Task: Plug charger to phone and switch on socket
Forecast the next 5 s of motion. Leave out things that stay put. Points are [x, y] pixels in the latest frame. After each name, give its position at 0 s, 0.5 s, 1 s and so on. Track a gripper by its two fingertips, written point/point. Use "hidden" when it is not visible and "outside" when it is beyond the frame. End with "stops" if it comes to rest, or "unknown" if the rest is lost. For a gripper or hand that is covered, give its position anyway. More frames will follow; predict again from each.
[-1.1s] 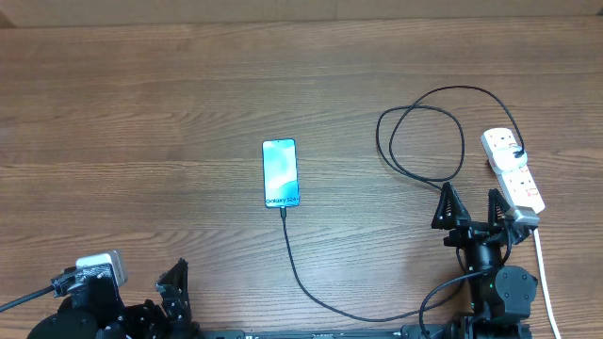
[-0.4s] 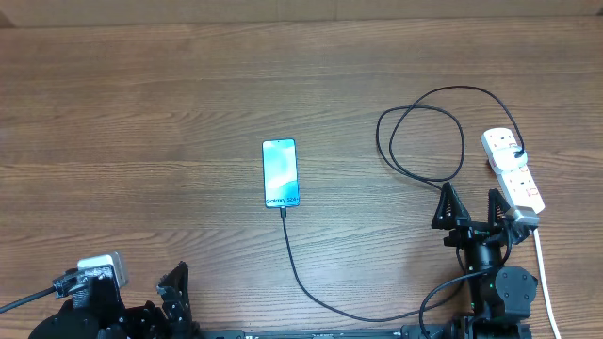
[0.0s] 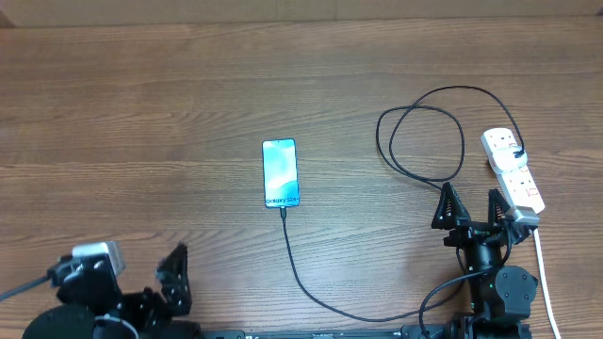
robot's left gripper: [118, 260]/[181, 249] [143, 228]/[195, 219] [147, 213]/[194, 203] [145, 203]/[194, 196] stops
robot's right gripper: [446, 187]/[493, 192] [446, 187]/[493, 192] [446, 187]/[493, 192] [446, 187]/[493, 192] [446, 187]/[493, 192] [446, 187]/[493, 192] [445, 188]/[491, 191] [431, 192]/[480, 188] stops

